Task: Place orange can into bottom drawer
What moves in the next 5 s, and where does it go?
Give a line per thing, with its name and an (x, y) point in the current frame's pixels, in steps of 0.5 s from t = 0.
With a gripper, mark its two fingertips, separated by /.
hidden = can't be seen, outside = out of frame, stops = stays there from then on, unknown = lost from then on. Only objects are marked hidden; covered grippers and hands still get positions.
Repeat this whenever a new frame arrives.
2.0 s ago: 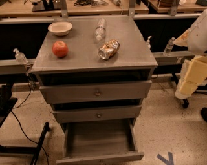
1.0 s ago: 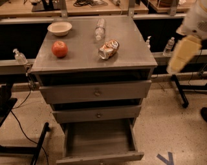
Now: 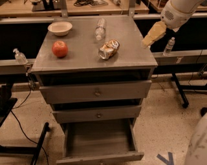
robot gripper with yellow fingers: (143, 46)/(175, 31) (134, 44)/(169, 34) (125, 42)/(164, 36) (117, 42)/(158, 40) (112, 44)/(153, 48) (107, 44)/(148, 52) (104, 39)/(144, 50) (98, 38)/(136, 52) (92, 43)/(129, 55) (91, 50)/(127, 60) (97, 55)/(127, 62)

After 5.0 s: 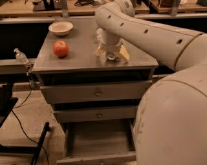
crumpled orange can: (113, 50) (114, 50) (114, 50) (123, 37) (137, 28) (153, 21) (157, 18) (150, 31) (136, 60) (127, 76) (122, 94)
robot gripper with yellow fingers: (97, 55)/(127, 62) (101, 56)/(125, 61) (104, 56)/(123, 60) (113, 42)/(130, 47) (126, 33)/(142, 39) (141, 25)/(156, 32) (145, 22)/(159, 29) (139, 35)/(152, 40) (127, 67)/(137, 63) (122, 85)/(130, 80) (121, 105)/(126, 98)

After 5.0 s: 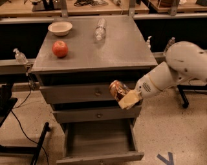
crumpled orange can: (122, 94) (123, 116) (121, 123) (118, 123) (112, 119) (112, 119) (110, 119) (110, 129) (111, 139) (110, 139) (112, 139)
robot gripper with yellow fingers: (121, 105)/(126, 98) (127, 126)/(129, 118) (125, 133)/(127, 125) (121, 133)/(123, 126) (115, 130)/(118, 122) (114, 130)/(117, 121) (112, 129)/(113, 119) (112, 138)/(113, 127) (113, 147)/(114, 135) (112, 147)/(113, 136) (113, 147)/(114, 136)

